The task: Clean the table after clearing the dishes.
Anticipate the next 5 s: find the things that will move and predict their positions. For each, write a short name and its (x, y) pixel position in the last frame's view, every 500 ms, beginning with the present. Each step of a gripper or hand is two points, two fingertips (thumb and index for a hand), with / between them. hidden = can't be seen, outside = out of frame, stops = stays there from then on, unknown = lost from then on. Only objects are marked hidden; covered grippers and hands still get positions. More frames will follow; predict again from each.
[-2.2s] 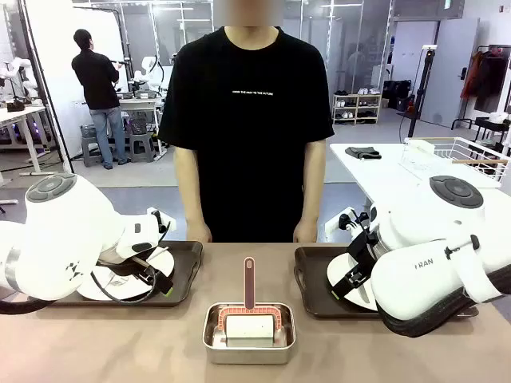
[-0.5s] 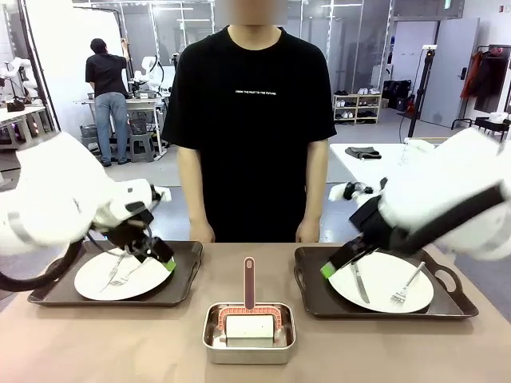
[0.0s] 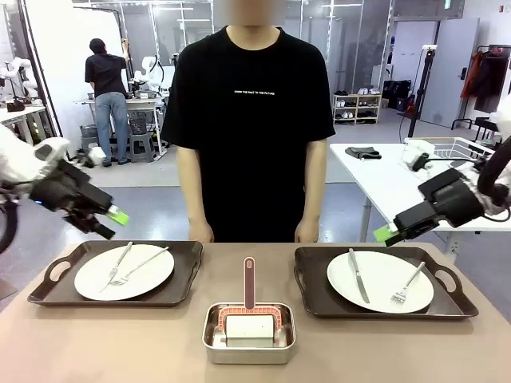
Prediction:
dark brown tray: (383, 282) (383, 282) (383, 282) (383, 282) (383, 282) (383, 282) (377, 257) (371, 232) (369, 208) (381, 184) (388, 175)
white plate: (380, 282) (380, 282) (380, 282) (380, 282) (380, 282) (380, 282) (376, 255) (372, 229) (370, 203) (379, 181) (385, 172)
silver knife: (359, 276) (359, 276) (359, 276) (359, 276) (359, 276) (359, 276) (358, 253) (356, 229) (359, 206) (378, 183) (387, 174)
silver fork: (408, 284) (408, 284) (408, 284) (408, 284) (408, 284) (408, 284) (400, 256) (391, 228) (385, 200) (384, 176) (385, 167)
hand on the left: (212, 243)/(206, 253) (213, 243)/(206, 253) (215, 242)/(208, 252) (244, 245)/(236, 255) (273, 249)/(264, 257) (302, 253)/(291, 260) (305, 240)/(296, 246) (307, 226)/(301, 233) (319, 212)/(314, 218) (364, 192)/(359, 198) (381, 185)/(376, 192)
hand on the right: (296, 243)/(303, 253) (296, 242)/(303, 253) (298, 242)/(305, 252) (331, 242)/(341, 251) (363, 242)/(377, 251) (396, 243)/(413, 250) (382, 223)/(390, 229) (368, 204)/(367, 208) (356, 188)/(349, 191) outside outside
robot's left gripper: (121, 222)/(110, 236) (55, 210)/(54, 236) outside outside stops
robot's right gripper: (385, 244)/(378, 237) (427, 239)/(433, 220) (500, 253)/outside outside outside outside outside outside outside outside (482, 223)/(481, 212)

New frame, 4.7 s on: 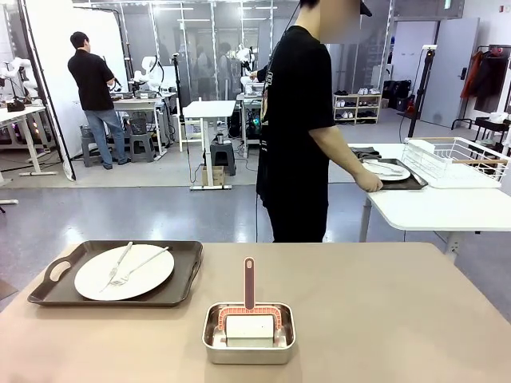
dark grey cloth: (363, 152) (363, 152) (363, 152) (363, 152) (364, 122) (369, 132) (370, 144) hidden hidden hidden hidden
hand on the left: (382, 184)/(377, 191) (381, 186)/(375, 192) (375, 183)/(370, 190) (340, 201)/(335, 208) (363, 172)/(360, 180) (371, 157)/(369, 164) (378, 155)/(380, 162) outside outside outside outside
hand on the right: outside outside (346, 148)/(354, 147) (355, 154)/(364, 151) (359, 111)/(358, 117) outside outside outside outside outside outside
robot's right gripper: outside (449, 210)/(443, 204) (404, 231)/(395, 235) (393, 236)/(383, 241) (386, 229)/(380, 239) (322, 221)/(320, 235) (283, 235)/(282, 246) (263, 252)/(262, 263) (258, 258)/(255, 270) (253, 266)/(249, 279) (252, 274)/(248, 287)

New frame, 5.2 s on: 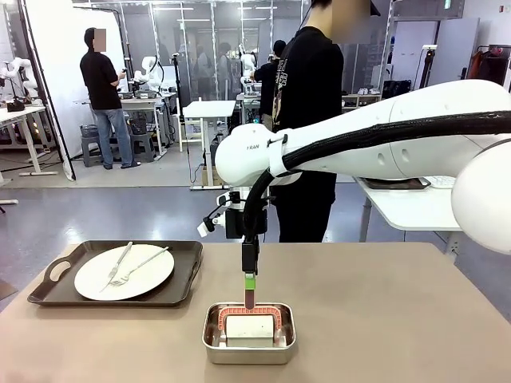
pink lint roller: (250, 308) (250, 308) (250, 308) (250, 305) (250, 303) (250, 304) (248, 304) (241, 303) (247, 300) (291, 300) (301, 296)
robot's right gripper: (253, 276)/(249, 289) (252, 283)/(249, 292) (249, 288)/(248, 291) (249, 286)/(248, 289) (249, 285)/(248, 288) (249, 285)/(248, 289) (249, 285)/(248, 289) (239, 285)/(236, 288) (249, 273)/(243, 277) (298, 278)/(289, 281) (324, 281)/(314, 283)

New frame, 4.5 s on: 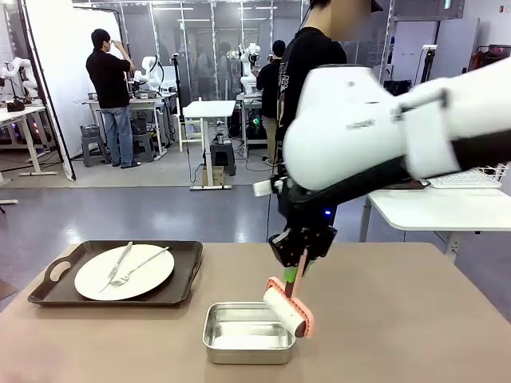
pink lint roller: (291, 300) (301, 296) (312, 291) (318, 281) (318, 263) (325, 260) (322, 258) (319, 256) (318, 256) (321, 261) (325, 265)
robot's right gripper: (298, 278)/(289, 281) (324, 281)/(314, 283) (318, 280)/(308, 281) (336, 260)/(326, 258) (331, 247)/(321, 244) (338, 246)/(329, 244) (337, 247)/(328, 245) (328, 245)/(320, 243) (326, 243)/(319, 241) (322, 251)/(314, 248) (332, 254)/(325, 251)

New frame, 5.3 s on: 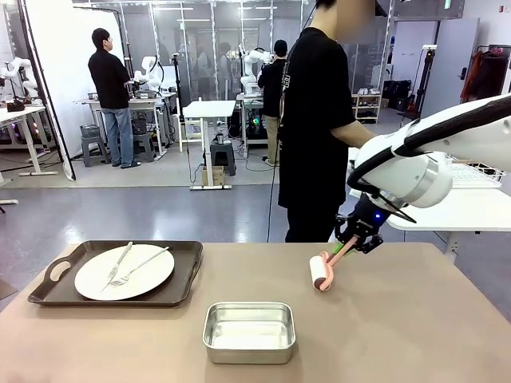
pink lint roller: (329, 266) (358, 268) (382, 271) (404, 272) (427, 274) (438, 276) (442, 272) (442, 268) (440, 269) (440, 270) (436, 268)
white plate: hidden (380, 149) (384, 154) (385, 138) (420, 113) (448, 122) (459, 144) (462, 148) stops
dark grey cloth: hidden (378, 152) (397, 157) (392, 147) (378, 158) (370, 166) (367, 167) (374, 158) (376, 147) (371, 144) (366, 143)
hand on the left: outside (382, 147)/(384, 153) (402, 152)/(410, 160) (398, 149)/(394, 158) (381, 159)/(381, 169) (370, 166)/(372, 177) (368, 167)/(367, 179) (376, 158)/(374, 171) (381, 151)/(377, 161) (375, 155)/(370, 165) (365, 164)/(362, 172)
hand on the right: outside outside outside (364, 125)/(370, 119) (401, 104)/(405, 95) (436, 107)/(441, 99) (456, 125)/(463, 118) (431, 121)/(442, 114) (376, 132)/(382, 126) (362, 134)/(366, 129) (360, 132)/(364, 129)
robot's right gripper: (345, 256)/(338, 252) (373, 258)/(367, 254) (400, 261)/(394, 256) (423, 263)/(417, 258) (446, 266)/(439, 261) (460, 266)/(452, 261) (461, 261)/(452, 256) (462, 253)/(453, 250) (457, 256)/(448, 253) stops

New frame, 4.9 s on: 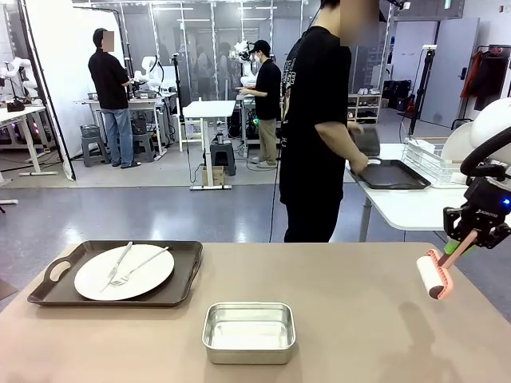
pink lint roller: (441, 270) (416, 261) (391, 252) (344, 251) (302, 253) (285, 261) (273, 270) (260, 280) (256, 295) (253, 302) (251, 304)
dark grey cloth: (366, 142) (364, 146) (361, 151) hidden (363, 152) (363, 152) (363, 152) (363, 152) hidden hidden hidden
hand on the left: (368, 161)/(363, 170) (354, 175)/(355, 179) (340, 188)/(347, 188) (318, 195)/(326, 198) (290, 207)/(286, 212) (272, 218)/(266, 223) (257, 228)/(251, 233) (242, 237)/(235, 243) (214, 240)/(209, 247) (194, 240)/(189, 248) (194, 241)/(188, 250)
hand on the right: (360, 132)/(364, 129) outside outside outside (331, 197)/(336, 202) (330, 209)/(336, 214) (329, 223)/(335, 228) (328, 237)/(335, 243) (304, 241)/(311, 247) (283, 241)/(289, 248) (284, 241)/(290, 249)
robot's right gripper: (459, 255)/(450, 252) (460, 252)/(450, 250) (413, 229)/(405, 231) (350, 232)/(346, 237) (306, 233)/(305, 239) (266, 249)/(266, 256) (261, 258)/(262, 264) (260, 258)/(261, 265) (255, 277)/(255, 284) (250, 283)/(250, 289) (248, 287)/(248, 293)

